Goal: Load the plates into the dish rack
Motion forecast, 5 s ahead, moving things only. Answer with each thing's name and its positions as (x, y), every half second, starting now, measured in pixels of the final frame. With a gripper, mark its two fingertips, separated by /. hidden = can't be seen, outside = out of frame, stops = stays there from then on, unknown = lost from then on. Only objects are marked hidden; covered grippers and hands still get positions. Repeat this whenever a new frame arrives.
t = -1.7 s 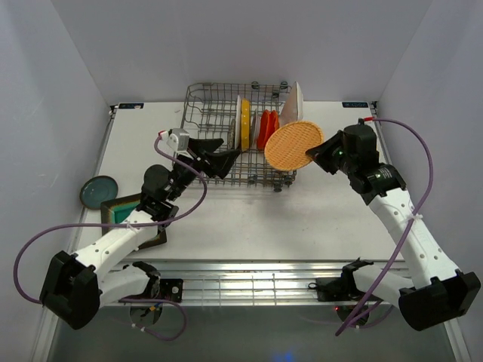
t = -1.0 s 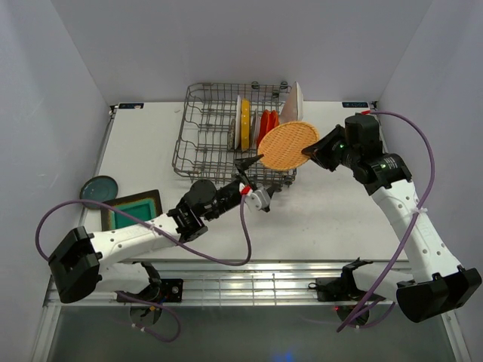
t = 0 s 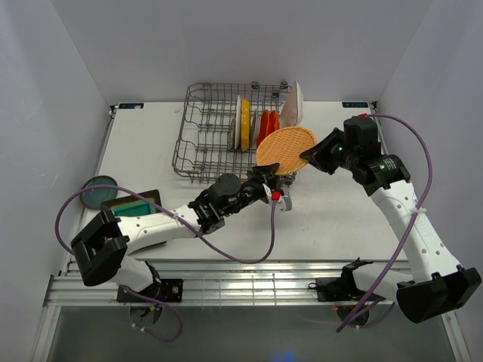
orange woven round plate: (286, 150) (285, 151) (262, 136) (232, 117) (202, 98) (197, 107) (204, 114) (210, 116) (217, 121) (220, 124) (221, 125)
robot's left gripper: (280, 165)/(282, 170) (280, 169)/(281, 170) (278, 172)/(278, 173) (259, 151)/(259, 152) (205, 115)/(206, 116) (197, 119)/(198, 119) (202, 122)/(203, 122) (208, 113)/(209, 113) (216, 125)/(217, 125) (219, 126)/(220, 126) (220, 127)/(220, 127)
robot's right gripper: (301, 155)/(302, 156) (299, 154)/(301, 156) (293, 141)/(308, 158) (320, 153)/(338, 167) (320, 169)/(339, 182) (316, 175)/(335, 185) (313, 177)/(333, 186) (310, 178)/(330, 187) stops

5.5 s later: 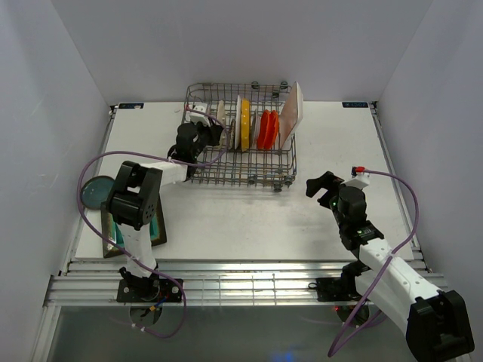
robot's left gripper: (222, 127)/(222, 127) (220, 125)/(231, 127) (220, 125)/(232, 127) (207, 112)/(227, 115) (181, 114)/(204, 112) (176, 112)/(200, 108) (159, 113)/(181, 101) (142, 139)/(163, 124) (131, 188)/(149, 172) (137, 205)/(156, 195) (144, 214)/(162, 208)

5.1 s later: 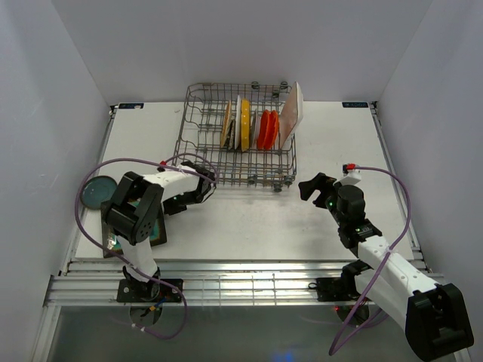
square teal plate with brown rim: (134, 223) (134, 223) (133, 223) (132, 224) (133, 224) (135, 224) (136, 225) (140, 223) (144, 220) (149, 218) (155, 219)
robot's left gripper: (145, 216)/(162, 211) (150, 216)/(166, 213) (150, 216)/(166, 213) (148, 216)/(158, 215) (153, 217)/(155, 216) (155, 217)/(157, 217) (159, 214)/(161, 214) (160, 213)/(162, 212) (165, 211)/(167, 211) (172, 207)/(174, 207) (171, 201)/(173, 200)

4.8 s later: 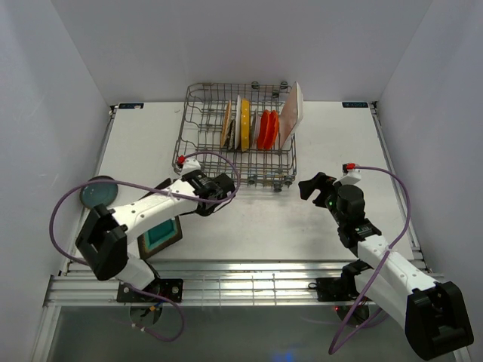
square teal plate with brown rim: (153, 219) (159, 220) (165, 222) (173, 217) (183, 197) (194, 183) (193, 163) (195, 139) (203, 123) (207, 120) (210, 119)
robot's left gripper: (172, 204)/(174, 204) (169, 200)/(170, 200) (161, 202)/(163, 201) (169, 195)/(170, 194) (180, 172)/(181, 172) (192, 157)/(194, 157) (189, 134)/(190, 134) (194, 118)/(196, 118) (201, 97)/(202, 97) (206, 98)/(207, 98) (208, 96)/(209, 96)

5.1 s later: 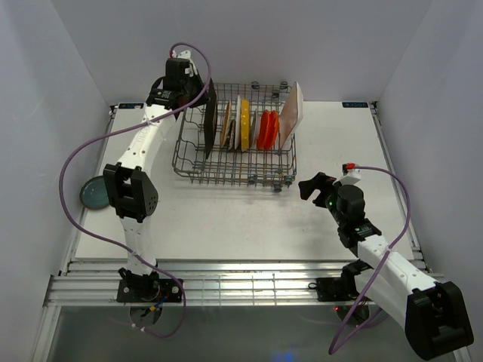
robot's left gripper: (208, 97)/(209, 97) (212, 94)/(212, 94) (213, 97)/(214, 97) (212, 101)/(213, 101) (213, 100)/(214, 100) (214, 96)/(217, 94) (210, 95)/(221, 90) (188, 90)/(207, 82) (175, 112)/(195, 101) (157, 139)/(177, 125) (146, 162)/(168, 148)

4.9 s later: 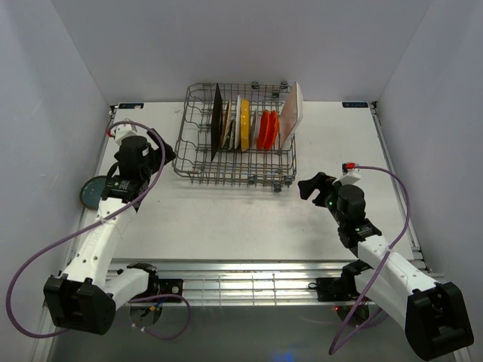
small round dark teal plate: (99, 192) (99, 192) (99, 192) (99, 192) (99, 192) hidden hidden hidden hidden hidden (118, 196)
robot's left gripper: (148, 161)/(169, 147) (140, 165)/(161, 150) (126, 176)/(144, 156) (117, 191)/(134, 173) (113, 194)/(132, 180) (108, 199)/(127, 187) (108, 192)/(125, 182) (108, 192)/(120, 183) (113, 190)/(117, 187) (116, 191)/(116, 191) (133, 183)/(133, 183)

